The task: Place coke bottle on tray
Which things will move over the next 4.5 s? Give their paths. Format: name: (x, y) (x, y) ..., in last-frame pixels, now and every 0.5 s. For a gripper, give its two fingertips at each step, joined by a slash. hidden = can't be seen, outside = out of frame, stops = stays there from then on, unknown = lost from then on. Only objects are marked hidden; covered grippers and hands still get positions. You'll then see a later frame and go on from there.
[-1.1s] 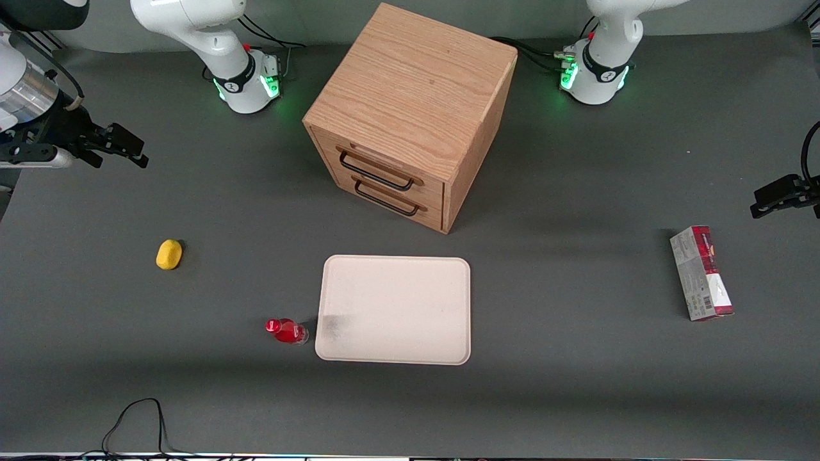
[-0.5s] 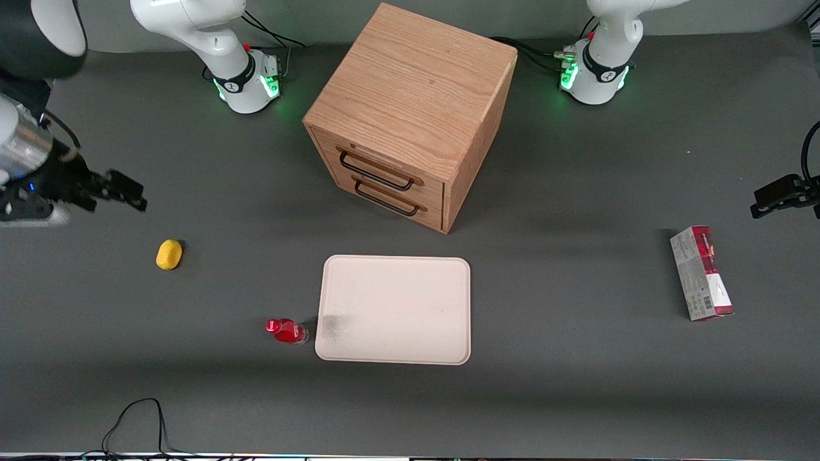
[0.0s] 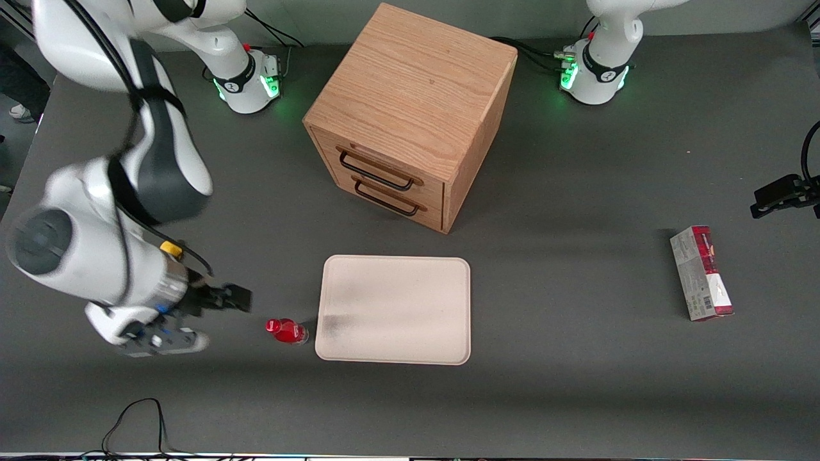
red coke bottle: (287, 330) (287, 330) (288, 331) (286, 332) (276, 334) (315, 330) (331, 330) (336, 331) stops
left gripper: (250, 307)/(250, 295) (293, 336)/(292, 324) (301, 332)/(301, 320) (287, 326)/(287, 318) (275, 323)/(276, 314) (321, 316)/(321, 307) (310, 310)/(311, 300) (272, 305)/(273, 292) (214, 262)/(215, 248) (152, 195)/(151, 182)

